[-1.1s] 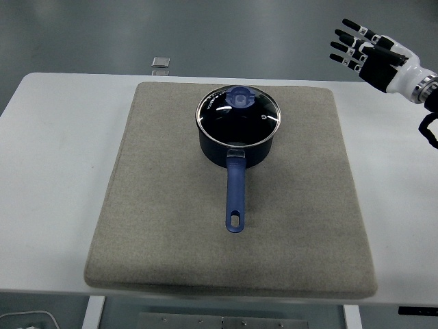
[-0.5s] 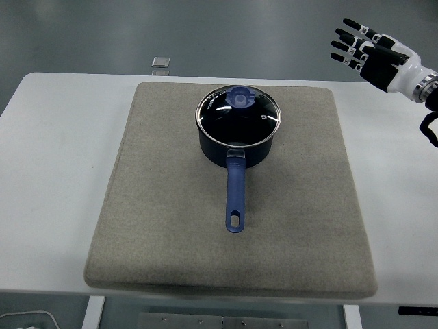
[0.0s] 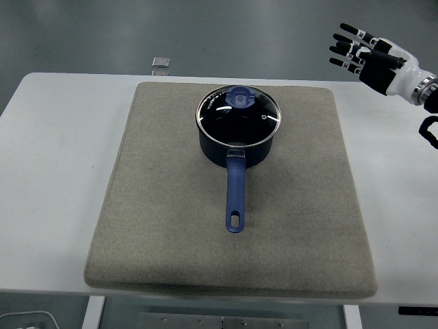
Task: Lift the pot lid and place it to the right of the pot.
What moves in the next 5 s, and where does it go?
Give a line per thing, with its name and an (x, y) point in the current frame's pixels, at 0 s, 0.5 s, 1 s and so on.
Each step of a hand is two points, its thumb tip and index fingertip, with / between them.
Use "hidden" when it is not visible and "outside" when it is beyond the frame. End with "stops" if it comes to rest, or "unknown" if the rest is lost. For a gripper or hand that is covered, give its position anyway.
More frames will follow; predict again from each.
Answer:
five-fingered robot hand: (337, 45)/(342, 25) (322, 51)/(324, 23) (299, 56)/(297, 18) (259, 91)/(242, 47) (240, 102)/(213, 59) (249, 62)/(235, 15) (255, 72)/(237, 28) (250, 109)/(219, 72) (248, 112)/(218, 79) (248, 111)/(222, 89) (247, 108)/(222, 91)

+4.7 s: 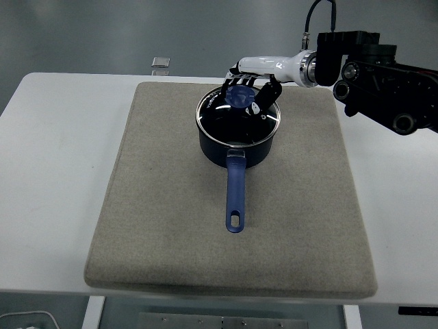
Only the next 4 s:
glass lid with blue knob: (238, 116) (238, 112) (275, 91) (316, 96) (317, 109) (317, 121) (315, 128) stops
five-fingered robot hand: (247, 111)/(222, 94) (247, 107)/(222, 90) (281, 87)/(258, 65) (322, 91)/(301, 71) (323, 104)/(304, 83) (321, 118)/(305, 96) (317, 124)/(305, 93) (306, 98)/(303, 61) (306, 58)/(312, 32)

